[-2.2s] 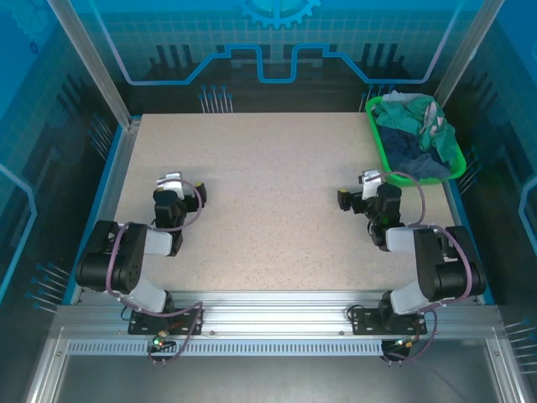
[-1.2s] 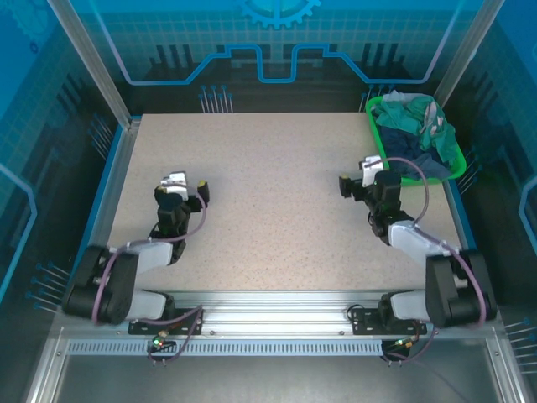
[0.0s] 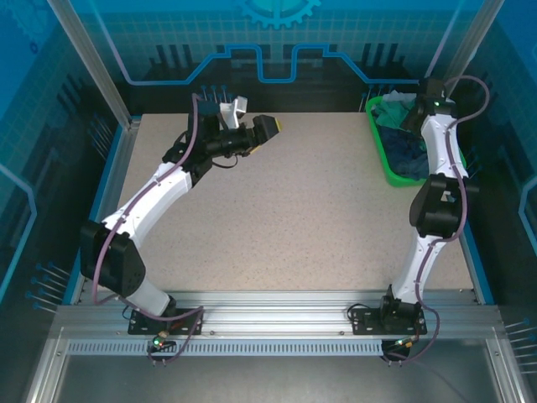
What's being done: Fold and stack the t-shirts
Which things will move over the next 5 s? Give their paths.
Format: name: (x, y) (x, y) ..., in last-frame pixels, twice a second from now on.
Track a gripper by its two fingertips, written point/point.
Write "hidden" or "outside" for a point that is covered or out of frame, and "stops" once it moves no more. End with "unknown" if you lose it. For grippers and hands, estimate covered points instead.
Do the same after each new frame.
teal green t-shirt: (420, 125) (417, 124) (415, 123) (391, 125) (289, 148) (245, 208) (244, 208) (243, 208) (247, 188) (272, 168) (305, 165)
robot's left gripper: (259, 134)/(277, 124) (262, 134)/(277, 125) (258, 137)/(273, 129) (249, 149)/(265, 141) (203, 159)/(225, 148) (193, 186)/(213, 178) (243, 200)/(263, 209) (239, 190)/(242, 192) (237, 159)/(238, 159) (248, 141)/(249, 141) (273, 135)/(273, 135)
robot's right gripper: (420, 125)/(441, 140) (432, 138)/(434, 139) (430, 130)/(431, 131) (395, 104)/(395, 104) (278, 100)/(278, 100) (271, 179)/(287, 184) (295, 230)/(309, 235) (278, 239)/(290, 247) (279, 223)/(280, 224) (331, 160)/(332, 160) (404, 110)/(404, 110)

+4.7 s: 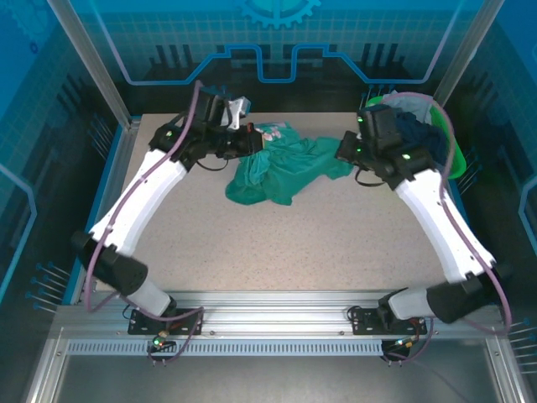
teal green t-shirt: (284, 163) (319, 166) (290, 183) (262, 200) (262, 200) (262, 200) (262, 200) (262, 200) (264, 199) (275, 195) (285, 191)
robot's left gripper: (255, 141)/(255, 141) (273, 119)/(273, 119) (200, 165)/(212, 151) (221, 196)/(236, 193) (220, 194)/(232, 193) (221, 184)/(221, 184) (217, 185)/(230, 181) (224, 184)/(237, 182) (229, 191)/(237, 190) (224, 183)/(224, 183) (202, 185)/(202, 185)
robot's right gripper: (351, 143)/(351, 143) (402, 80)/(403, 80) (290, 124)/(306, 131) (296, 220)/(309, 230) (284, 232)/(295, 241) (306, 226)/(307, 226) (327, 207)/(330, 208) (302, 212)/(314, 220) (301, 218)/(314, 225) (303, 218)/(304, 219) (341, 196)/(341, 196)

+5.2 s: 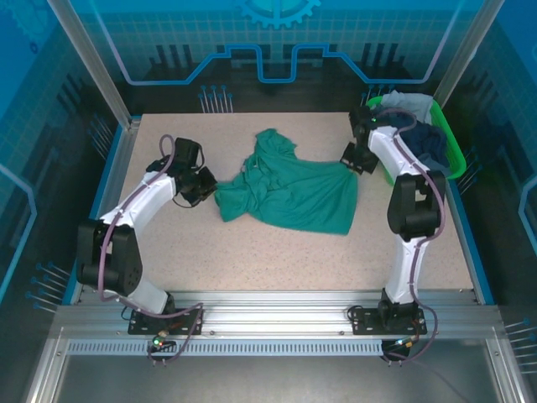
teal green t-shirt: (289, 189) (270, 192) (270, 192) (270, 192) (287, 190) (273, 187) (272, 188) (272, 188) (272, 188) (272, 188) (266, 186)
robot's left gripper: (204, 191)/(204, 191) (175, 215)/(185, 204) (218, 198)/(235, 200) (224, 192)/(224, 192) (219, 180)/(219, 180) (169, 189)/(185, 186) (186, 224)/(202, 218) (204, 219)/(209, 215) (202, 215)/(202, 215) (191, 193)/(191, 193) (184, 184)/(185, 184)
robot's right gripper: (357, 169)/(358, 169) (341, 175)/(353, 179) (310, 206)/(324, 211) (304, 219)/(313, 223) (344, 213)/(350, 216) (339, 196)/(349, 199) (328, 206)/(339, 209) (327, 219)/(337, 224) (336, 223)/(347, 230) (334, 226)/(342, 234) (341, 206)/(341, 206)

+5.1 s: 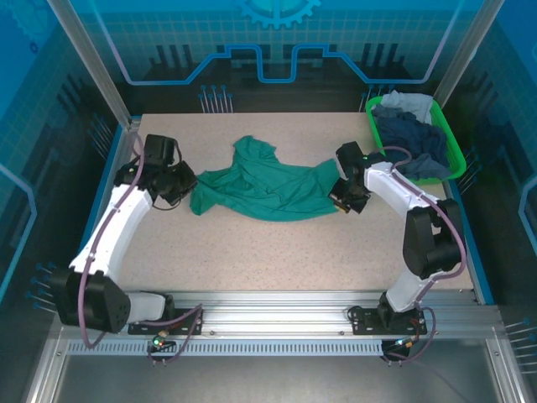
teal green t-shirt: (265, 186) (268, 195) (266, 197) (264, 198) (264, 200) (271, 204) (274, 207) (271, 200) (264, 182) (258, 172) (253, 144)
robot's left gripper: (182, 185)/(182, 185) (173, 214)/(173, 214) (178, 215)/(178, 214) (179, 218)/(179, 217) (178, 217)/(178, 217) (180, 229)/(180, 229) (180, 229)/(180, 229) (181, 228)/(181, 228) (183, 156)/(183, 156) (123, 103)/(123, 103) (141, 35)/(141, 34)
robot's right gripper: (343, 206)/(344, 207) (356, 216)/(357, 216) (346, 199)/(354, 205) (337, 219)/(344, 223) (343, 217)/(344, 217) (354, 258)/(364, 264) (346, 247)/(356, 256) (343, 260)/(347, 264) (338, 151)/(339, 151) (386, 114)/(386, 115) (348, 67)/(348, 67)

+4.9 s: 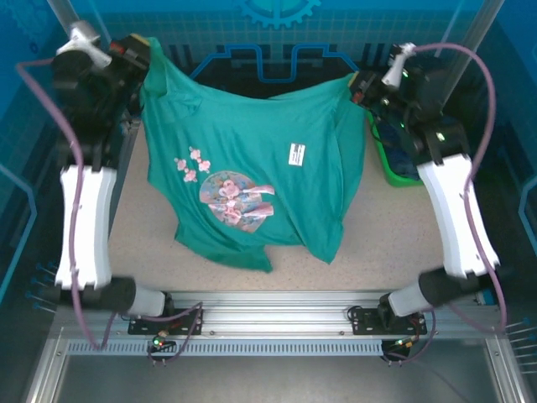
teal green t-shirt: (253, 164) (250, 67) (240, 115) (243, 161) (243, 161) (243, 161) (243, 161) (243, 159) stops
robot's left gripper: (128, 40)/(128, 40) outside (158, 175)/(158, 175) (179, 208)/(179, 208) (180, 205)/(180, 204) (178, 203)/(179, 203) (177, 205)/(177, 205) (172, 188)/(172, 188) (167, 183)/(167, 183) stops
robot's right gripper: (360, 75)/(360, 75) (356, 22)/(357, 23) (331, 119)/(335, 122) (314, 178)/(323, 183) (315, 177)/(322, 181) (322, 180)/(322, 180) (329, 183)/(329, 183) (314, 151)/(314, 151) (308, 153)/(309, 154) (309, 165)/(315, 170) (299, 184)/(304, 188)

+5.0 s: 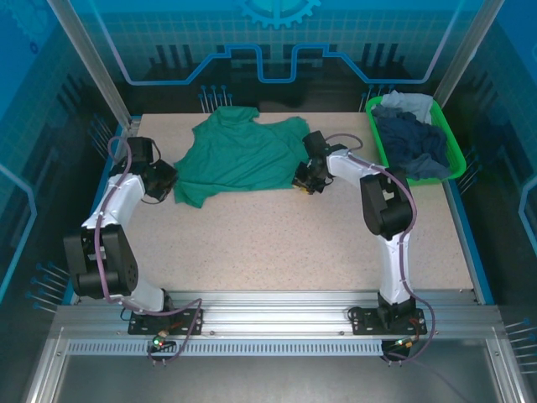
teal green t-shirt: (243, 156) (243, 156) (236, 147) (254, 144) (263, 130) (253, 109) (243, 123) (244, 187) (249, 190) (256, 196) (256, 196)
robot's left gripper: (165, 184)/(165, 184) (166, 182)/(166, 182) (166, 163)/(166, 163) (142, 111)/(143, 111) (128, 71)/(128, 71) outside (166, 174)/(166, 174) (187, 247)/(187, 247) (186, 248)/(186, 248) (173, 270)/(181, 255) (187, 224)/(190, 220)
robot's right gripper: (299, 184)/(304, 188) (300, 181)/(302, 182) (304, 160)/(304, 160) (333, 99)/(333, 99) (358, 81)/(358, 81) (350, 31)/(351, 32) (322, 139)/(323, 140) (310, 226)/(310, 226) (328, 232)/(328, 232) (332, 231)/(344, 237) (316, 203)/(324, 206)

